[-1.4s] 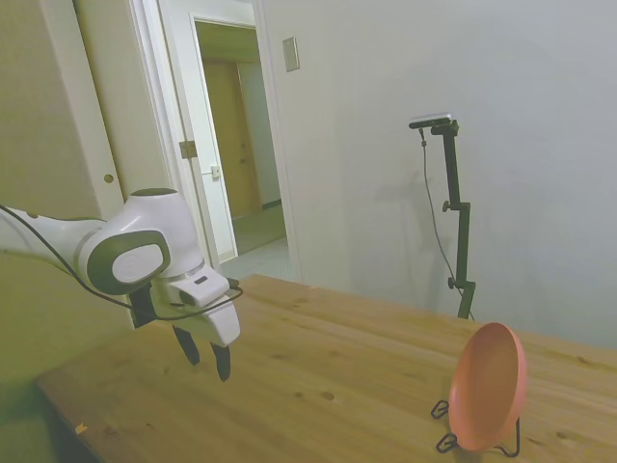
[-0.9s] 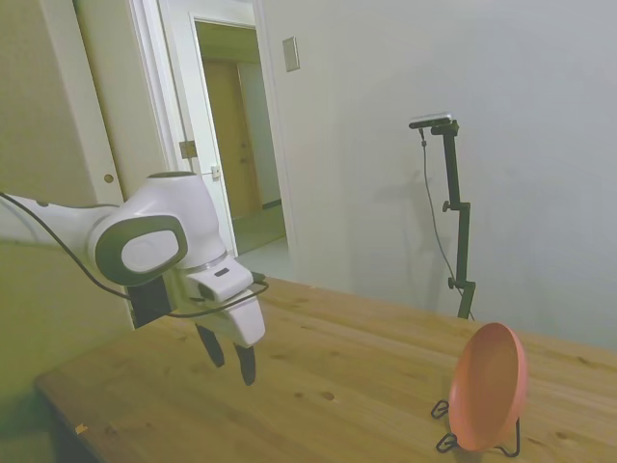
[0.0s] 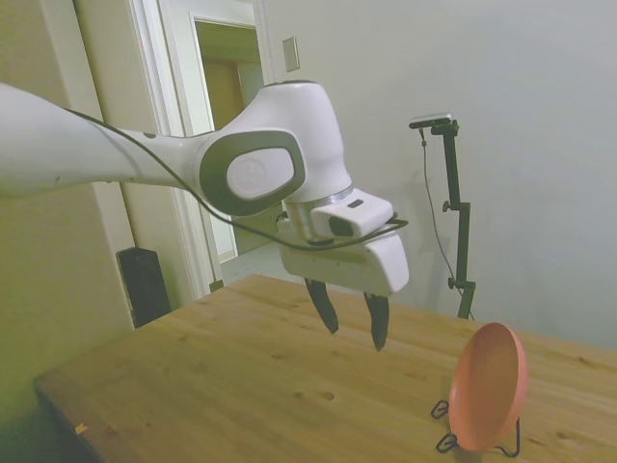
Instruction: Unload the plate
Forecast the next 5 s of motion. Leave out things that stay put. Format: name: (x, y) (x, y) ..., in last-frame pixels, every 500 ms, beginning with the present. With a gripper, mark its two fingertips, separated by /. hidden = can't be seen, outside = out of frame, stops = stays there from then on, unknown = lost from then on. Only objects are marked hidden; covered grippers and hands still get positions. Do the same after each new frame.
orange plate: (488, 387) (488, 387) (488, 387) (488, 387) (488, 387) (488, 386) (490, 384) (482, 365) (424, 315) (347, 360) (331, 382)
gripper: (381, 344)/(338, 329) (506, 328)/(445, 322) (571, 343)/(503, 341) (563, 353)/(499, 350) (556, 367)/(494, 363) (542, 370)/(506, 367) (531, 370)/(517, 370) (525, 348)/(524, 348) (430, 285)/(430, 285) (361, 367)/(361, 367) (366, 400)/(366, 400)

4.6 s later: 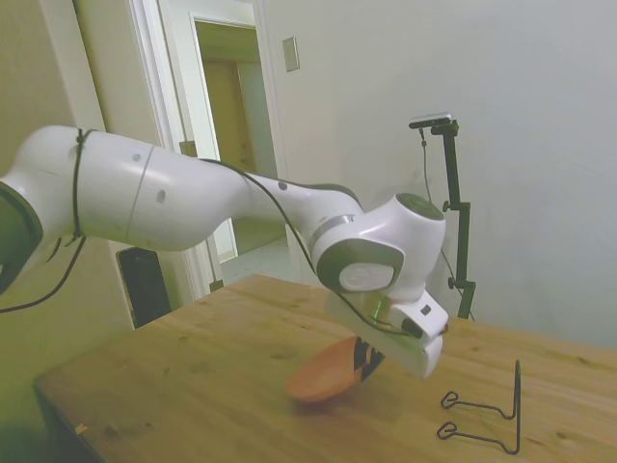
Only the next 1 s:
orange plate: (332, 368) (331, 386) (331, 392)
gripper: (363, 382)/(363, 382) (367, 404)/(367, 404) (369, 406)/(364, 404)

